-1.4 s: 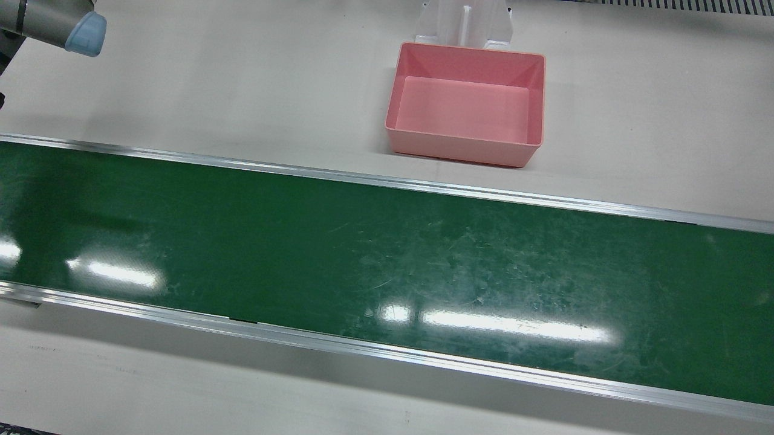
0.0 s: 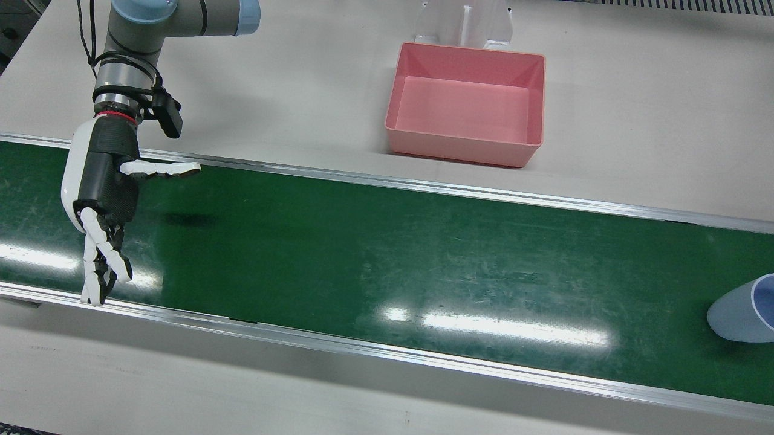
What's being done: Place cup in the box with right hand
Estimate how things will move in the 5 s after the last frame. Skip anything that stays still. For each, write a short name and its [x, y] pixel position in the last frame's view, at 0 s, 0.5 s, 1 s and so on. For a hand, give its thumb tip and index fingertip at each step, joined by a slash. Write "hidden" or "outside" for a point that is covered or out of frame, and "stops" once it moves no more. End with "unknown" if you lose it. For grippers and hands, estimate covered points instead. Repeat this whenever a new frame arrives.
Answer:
light blue plastic cup: [755, 308] [665, 295] [575, 281] [486, 268] [400, 257] [313, 245] [244, 233] [194, 221] [173, 193] [242, 120] [305, 105]
robot hand: [200, 167]/[128, 280] [203, 173]/[134, 284] [206, 179]/[140, 288] [210, 182]/[146, 290] [215, 182]/[152, 289] [220, 182]/[159, 289] [218, 186]/[164, 281] [210, 195]/[169, 265] [220, 182]/[190, 235] [285, 109]/[265, 163] [342, 69]/[329, 131]

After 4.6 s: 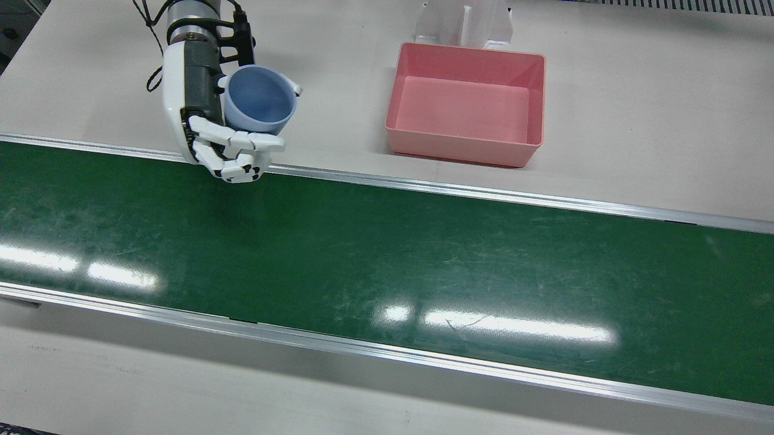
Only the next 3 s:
light blue plastic cup: [259, 101] [321, 106] [383, 111] [429, 111] [429, 97] [429, 82] [434, 77]
robot hand: [301, 91]/[284, 145] [356, 62]/[344, 127] [411, 33]/[404, 108] [429, 15]/[420, 104] [334, 33]/[304, 143] [239, 51]/[187, 181] outside

